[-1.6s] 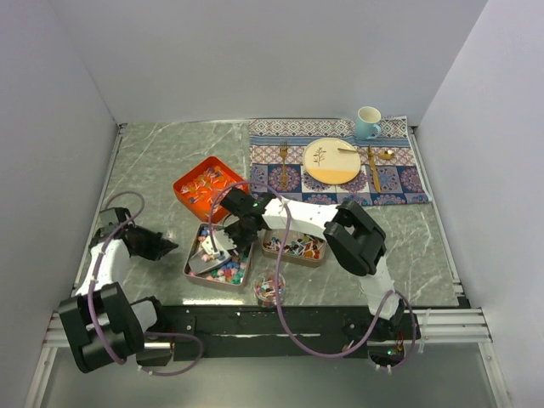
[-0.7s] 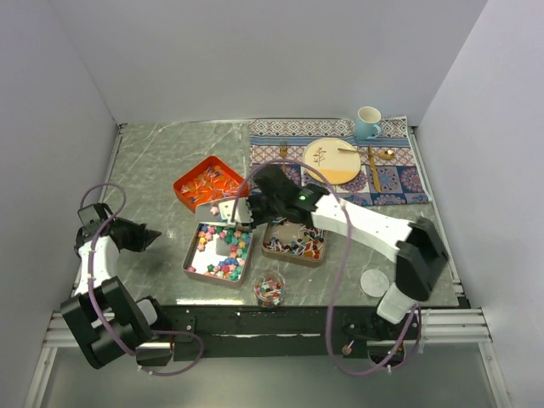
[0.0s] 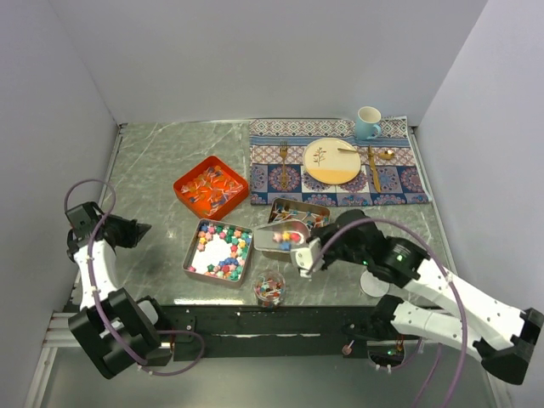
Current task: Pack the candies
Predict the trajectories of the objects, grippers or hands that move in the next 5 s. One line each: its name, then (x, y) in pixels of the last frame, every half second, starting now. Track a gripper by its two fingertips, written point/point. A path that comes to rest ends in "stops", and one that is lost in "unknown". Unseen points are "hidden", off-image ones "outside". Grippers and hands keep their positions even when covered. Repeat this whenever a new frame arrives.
metal scoop: (286, 236) (289, 244) (292, 251) (296, 258) (290, 253) (278, 239) (252, 211) (232, 191) (225, 189) (227, 193) (226, 193)
robot's left gripper: (148, 226)/(148, 226) (148, 229)/(148, 229) (151, 232)/(151, 232) (155, 234)/(155, 234) (157, 237)/(157, 227) (174, 209)/(177, 192) (203, 199)/(205, 192) (209, 196)/(210, 192) stops
robot's right gripper: (312, 235)/(311, 230) (328, 247)/(326, 243) (321, 249)/(317, 245) (320, 244)/(316, 241) (316, 247)/(311, 244) (304, 225)/(300, 220) (264, 209)/(262, 204) (262, 198)/(261, 192) (254, 195)/(253, 187) (250, 202)/(255, 170) (252, 212)/(253, 185)

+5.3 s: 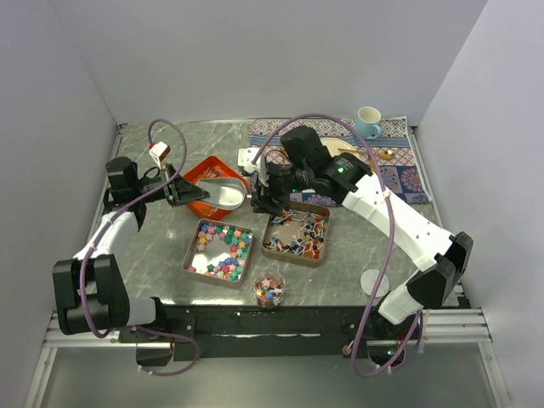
metal scoop: (226, 193) (225, 192) (225, 194) (252, 202) (296, 209) (304, 215) (312, 220) (305, 229) (294, 238) (288, 243) (281, 239)
gold tin of lollipops: (296, 232) (296, 232) (296, 232) (296, 232) (296, 232) (296, 232) (296, 232) (294, 237) (292, 243) (289, 246) (283, 243)
robot's left gripper: (209, 194)/(209, 194) (208, 193)/(208, 193) (207, 194)/(207, 193) (168, 156)/(173, 149) (172, 195)/(177, 187) (173, 206)/(179, 197) (173, 213)/(179, 205) (171, 213)/(177, 204) (171, 213)/(177, 204) (170, 209)/(175, 200) (166, 206)/(172, 198)
robot's right gripper: (253, 210)/(255, 188) (252, 207)/(254, 193) (254, 199)/(255, 192) (274, 210)/(274, 204) (341, 195)/(338, 188) (349, 193)/(344, 188) (336, 190)/(330, 187) (331, 206)/(325, 203) (318, 222)/(315, 217) (324, 241)/(322, 236) (307, 237)/(307, 232)

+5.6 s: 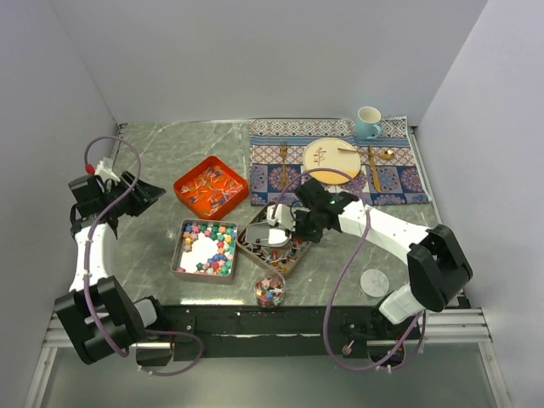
metal scoop: (272, 234) (281, 241) (292, 256) (293, 256) (295, 244) (294, 230) (281, 239) (270, 242) (266, 241) (264, 239) (262, 238)
robot's left gripper: (156, 197)/(163, 190) (152, 192)/(159, 186) (152, 189)/(158, 182) (154, 193)/(161, 187) (156, 198)/(162, 191) (156, 204)/(162, 196) (155, 236)/(155, 236) (169, 252)/(169, 252) (171, 251)/(171, 251) (170, 241)/(170, 241) (162, 227)/(162, 227)
robot's right gripper: (303, 240)/(303, 234) (310, 233)/(311, 227) (328, 245)/(326, 239) (329, 239)/(325, 234) (339, 216)/(336, 210) (324, 209)/(321, 204) (306, 216)/(302, 211) (294, 223)/(292, 218) (298, 237)/(297, 232) (286, 235)/(286, 230) (288, 240)/(288, 235)

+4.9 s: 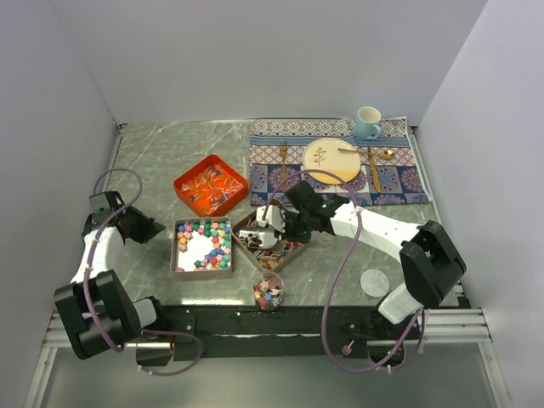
metal scoop: (263, 238) (255, 235) (252, 235) (258, 232) (260, 213) (279, 232) (287, 274) (286, 274) (284, 275) (290, 244) (318, 199)
robot's left gripper: (163, 227)/(163, 227) (158, 228)/(158, 228) (152, 229)/(152, 229) (145, 225)/(145, 225) (129, 216)/(130, 216) (136, 223)/(139, 216) (138, 222)/(140, 215) (141, 222)/(143, 215) (143, 220)/(144, 213) (144, 219)/(145, 211) (144, 199)/(147, 191)
robot's right gripper: (289, 241)/(289, 235) (282, 240)/(282, 234) (278, 240)/(278, 236) (282, 237)/(283, 232) (283, 221)/(284, 216) (306, 231)/(306, 225) (318, 268)/(316, 262) (318, 267)/(315, 261) (316, 263)/(313, 257) (320, 251)/(318, 245) (340, 206)/(345, 202)

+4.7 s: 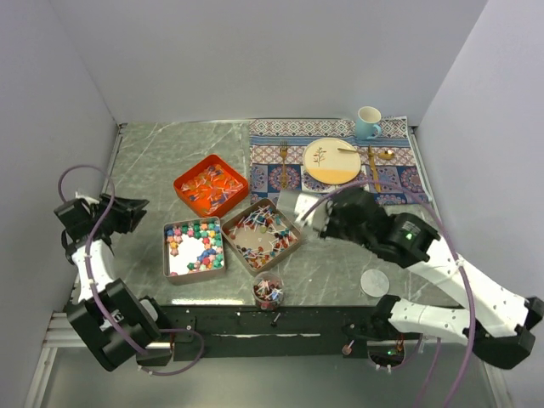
metal scoop: (298, 207) (337, 192) (388, 208) (394, 225) (398, 239) stops
round jar lid: (374, 283) (374, 283) (374, 283) (374, 283) (374, 283) (374, 283) (374, 283) (372, 278) (358, 250) (351, 239) (353, 241)
robot's left gripper: (145, 210)/(146, 201) (141, 194)/(145, 186) (143, 201)/(147, 193) (145, 205)/(150, 197) (159, 194)/(166, 186) (167, 200)/(174, 193) (169, 207)/(176, 200) (164, 200)/(172, 194) stops
robot's right gripper: (332, 218)/(334, 211) (346, 208)/(351, 205) (394, 227)/(400, 227) (398, 256)/(414, 251) (404, 254)/(422, 229) (392, 292)/(388, 262) (389, 280)/(380, 253) (379, 287)/(367, 261) (364, 248)/(354, 223) (353, 245)/(342, 220) (357, 253)/(344, 231)

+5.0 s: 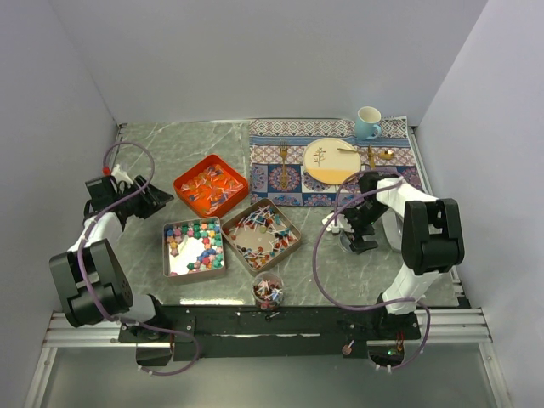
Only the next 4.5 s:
clear candy jar: (268, 291) (268, 291) (268, 291) (268, 291) (268, 291) (268, 291) (268, 291) (282, 274) (286, 270) (288, 266)
round jar lid: (353, 241) (354, 242) (340, 217) (329, 196) (332, 189) (332, 187) stops
robot's left gripper: (165, 203)/(172, 196) (165, 203)/(172, 197) (168, 190)/(174, 188) (212, 239)/(212, 239) (212, 243)/(212, 243) (240, 283)/(240, 283) (258, 310)/(258, 310) (281, 295)/(281, 295) (275, 294)/(275, 294) (276, 282)/(276, 282)
robot's right gripper: (357, 253)/(344, 231) (358, 255)/(347, 232) (338, 222)/(333, 196) (328, 210)/(334, 183) (328, 203)/(340, 176) (328, 199)/(341, 174) stops

